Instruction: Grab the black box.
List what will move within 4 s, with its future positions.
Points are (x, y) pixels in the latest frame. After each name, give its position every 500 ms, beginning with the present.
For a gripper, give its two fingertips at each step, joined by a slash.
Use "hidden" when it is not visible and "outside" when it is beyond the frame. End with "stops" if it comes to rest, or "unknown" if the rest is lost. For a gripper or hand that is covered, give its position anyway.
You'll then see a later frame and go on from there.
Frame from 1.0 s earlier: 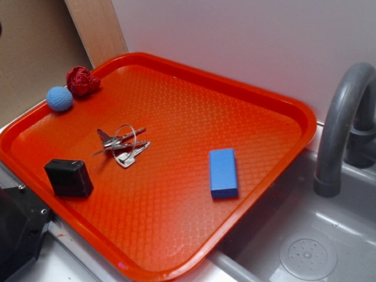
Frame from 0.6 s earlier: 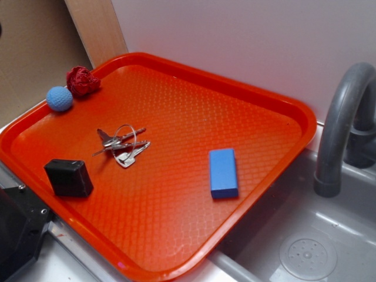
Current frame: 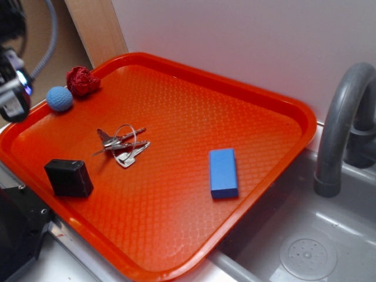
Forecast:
black box: (69, 178) (68, 178) (65, 177) (65, 177) (65, 177) (64, 176) (66, 158) (72, 113) (75, 86)
robot's right gripper: (28, 96)/(29, 112) (86, 139)/(85, 162) (94, 155)/(85, 179) (75, 125)/(65, 151) (72, 145)/(61, 179) (66, 162)/(54, 196) (73, 169)/(69, 195) (73, 139)/(78, 159) (66, 41)/(90, 51)

